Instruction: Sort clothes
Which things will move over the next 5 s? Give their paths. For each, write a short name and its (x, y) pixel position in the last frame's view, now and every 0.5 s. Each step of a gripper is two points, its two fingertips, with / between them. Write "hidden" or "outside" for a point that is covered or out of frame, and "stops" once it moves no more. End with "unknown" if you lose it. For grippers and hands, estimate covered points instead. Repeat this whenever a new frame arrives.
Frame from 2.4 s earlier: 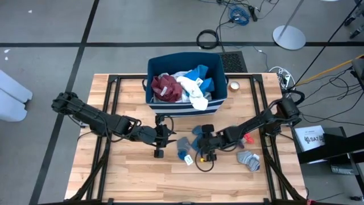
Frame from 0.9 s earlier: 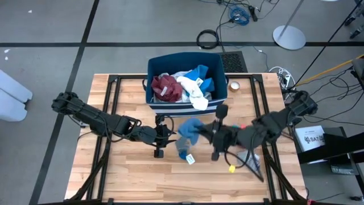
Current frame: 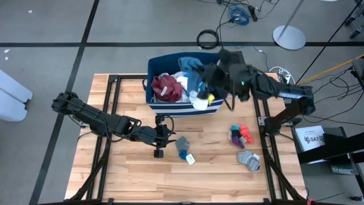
blue socks: (191, 69) (199, 64) (203, 72) (204, 76) stops
white socks: (193, 93) (193, 93) (193, 93) (193, 92) (193, 92) (193, 91) (193, 91) (192, 89) (193, 84) (195, 82) (196, 82)
robot's right gripper: (194, 66)/(194, 66) (202, 60)/(202, 60) (203, 62)/(205, 60) (203, 79)/(208, 72) (205, 119)/(205, 110) (199, 119)/(200, 109) (194, 111)/(197, 102) (197, 99)/(198, 98) (203, 66)/(203, 66) (206, 75)/(211, 70) (203, 81)/(208, 75)

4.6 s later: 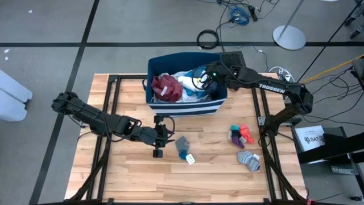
gray and blue socks with tag: (184, 149) (184, 149) (184, 149) (184, 149) (184, 149) (184, 150) (184, 150) (184, 151) (184, 153) (184, 155) (184, 158)
robot's left gripper: (174, 134)/(174, 140) (174, 136)/(174, 142) (176, 144)/(175, 150) (177, 150)/(174, 154) (180, 147)/(178, 151) (181, 148)/(180, 150) (180, 146)/(180, 147) (180, 147)/(180, 147) (180, 148)/(180, 149) (181, 155)/(180, 155) (181, 157)/(181, 157)
robot's right gripper: (208, 76)/(213, 71) (201, 87)/(204, 80) (208, 134)/(207, 125) (202, 153)/(201, 144) (197, 152)/(197, 144) (195, 152)/(195, 143) (196, 150)/(196, 142) (193, 150)/(192, 142) (192, 158)/(190, 149) (192, 158)/(190, 149) (187, 156)/(186, 149)

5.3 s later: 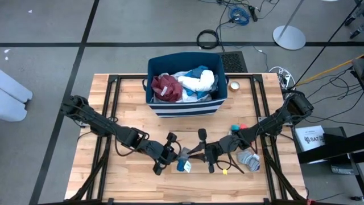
gray and blue socks with tag: (184, 159) (185, 148) (185, 127) (184, 94) (179, 75) (170, 78) (164, 80) stops
robot's left gripper: (181, 157)/(181, 158) (181, 145)/(179, 151) (167, 137)/(166, 145) (167, 138)/(167, 145) (167, 138)/(167, 145) (167, 139)/(167, 146) (167, 140)/(166, 147) (167, 140)/(166, 148) (167, 140)/(166, 148) (167, 140)/(166, 148) (168, 138)/(167, 145)
robot's right gripper: (188, 157)/(187, 154) (188, 155)/(188, 155) (196, 122)/(196, 122) (201, 79)/(201, 79) (179, 70)/(179, 70) (171, 77)/(171, 77) (171, 76)/(174, 71) (194, 73)/(197, 67) (227, 106)/(230, 101) (229, 138)/(232, 132) (234, 146)/(238, 141)

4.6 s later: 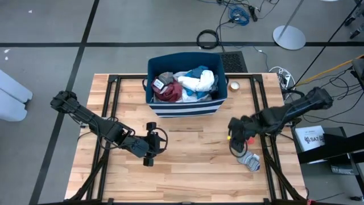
gray striped socks: (249, 160) (249, 160) (249, 160) (249, 160) (249, 164) (232, 169) (195, 150) (185, 90) (191, 64) (193, 64) hidden
robot's right gripper: (230, 141)/(233, 136) (235, 147)/(238, 142) (243, 160)/(246, 155) (244, 162)/(247, 156) (244, 162)/(244, 160) (232, 171)/(232, 171) (194, 158)/(194, 157) (182, 84)/(182, 84) (188, 63)/(188, 63) (197, 67)/(199, 66) (209, 77)/(214, 73)

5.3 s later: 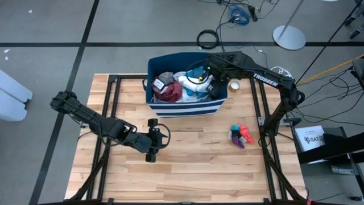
blue socks: (202, 75) (203, 78) (204, 81) (202, 77) (197, 68) (197, 68) (197, 68) (197, 68) (197, 68) (197, 68) hidden
white socks: (197, 84) (198, 87) (198, 91) (197, 86) (194, 77) stops
gray striped socks: hidden hidden (217, 81) (215, 76) (209, 67) (209, 67) (209, 67) (209, 67) (209, 67) (209, 67) hidden
purple and teal socks: (236, 137) (236, 137) (236, 137) (236, 137) (236, 137) (236, 137) (231, 138) (206, 144) (182, 139) (178, 106) (185, 74)
robot's right gripper: (214, 84)/(219, 79) (214, 106)/(218, 99) (215, 124)/(217, 116) (218, 125)/(220, 117) (221, 116)/(224, 109) (235, 138)/(238, 132) (234, 142)/(237, 137) (213, 147)/(213, 147) (180, 149)/(180, 149) (173, 107)/(173, 106) (179, 73)/(180, 73)

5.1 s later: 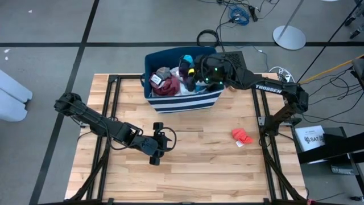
purple and teal socks: (187, 68) (188, 72) (190, 77) (190, 81) stops
robot's left gripper: (172, 140)/(171, 147) (172, 140)/(171, 147) (172, 140)/(171, 147) (172, 133)/(172, 140) (164, 129)/(165, 137) (160, 133)/(159, 141) stops
robot's right gripper: (181, 71)/(181, 70) (188, 72)/(189, 71) (189, 75)/(193, 71) (192, 79)/(196, 74) (197, 77)/(201, 72) (209, 96)/(213, 90) (221, 131)/(224, 123) (235, 144)/(238, 137) (240, 139)/(243, 133) (234, 141)/(237, 136) (235, 139)/(236, 138)

